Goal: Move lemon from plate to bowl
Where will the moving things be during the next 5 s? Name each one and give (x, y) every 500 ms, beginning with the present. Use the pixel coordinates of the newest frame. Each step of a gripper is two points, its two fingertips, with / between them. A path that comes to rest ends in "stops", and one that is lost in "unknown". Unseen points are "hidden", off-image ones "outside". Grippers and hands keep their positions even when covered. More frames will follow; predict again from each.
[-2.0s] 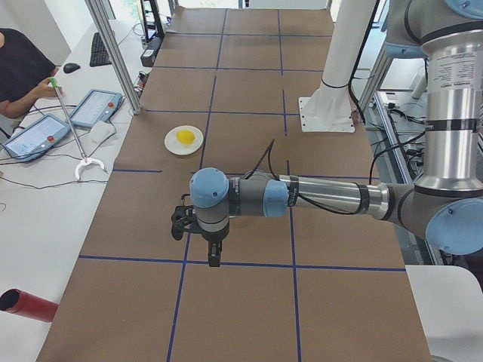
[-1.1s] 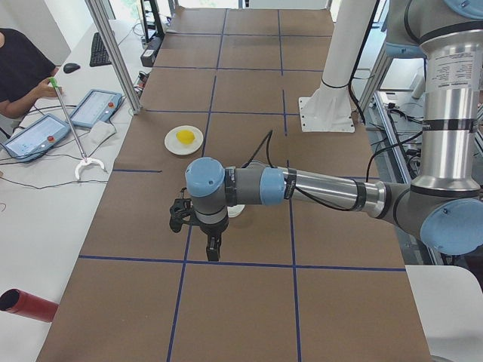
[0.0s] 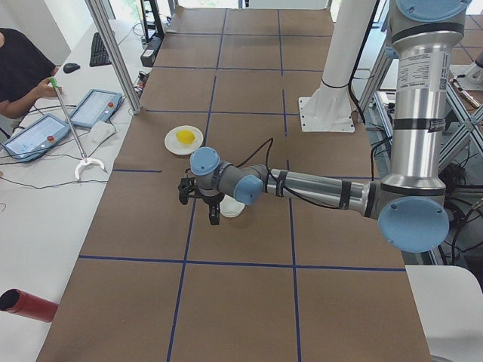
yellow lemon: (186, 137) (186, 137) (186, 137) (186, 137) (186, 137) (186, 137) (186, 137) (190, 137) (199, 139) (214, 159) (231, 187)
black robot gripper: (214, 224)/(216, 211) (205, 194)/(206, 183) (195, 165)/(196, 155) (187, 143)/(189, 134) (184, 142)/(187, 133) (182, 142)/(186, 133) (181, 143)/(185, 135) (184, 145)/(189, 137) (192, 146)/(197, 138) (208, 167)/(213, 158) (226, 196)/(229, 186)

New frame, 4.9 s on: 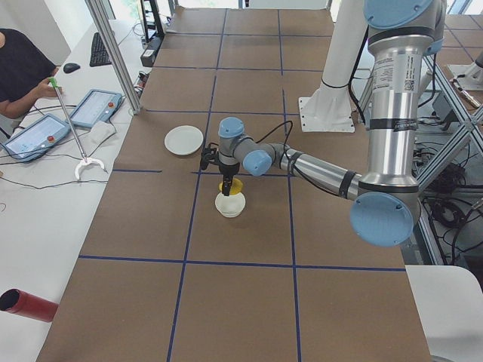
yellow lemon: (231, 186) (231, 192) (231, 197) (232, 201) hidden hidden hidden hidden hidden hidden hidden
black robot gripper: (226, 195)/(229, 185) (226, 200)/(229, 189) (226, 204)/(229, 193) (223, 213)/(227, 202) (215, 235)/(219, 221) (207, 256)/(211, 241) (205, 274)/(208, 257) (210, 282)/(213, 264) (219, 280)/(220, 262) (224, 277)/(225, 260) (222, 274)/(223, 257)

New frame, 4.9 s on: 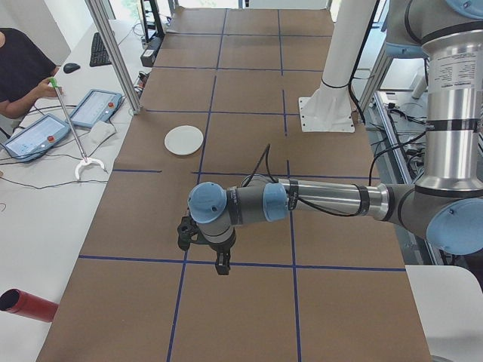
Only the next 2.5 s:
black robot gripper: (223, 275)/(223, 257) (221, 273)/(221, 256) (219, 272)/(219, 255) (217, 270)/(218, 253) (215, 269)/(216, 252) (214, 268)/(215, 251)

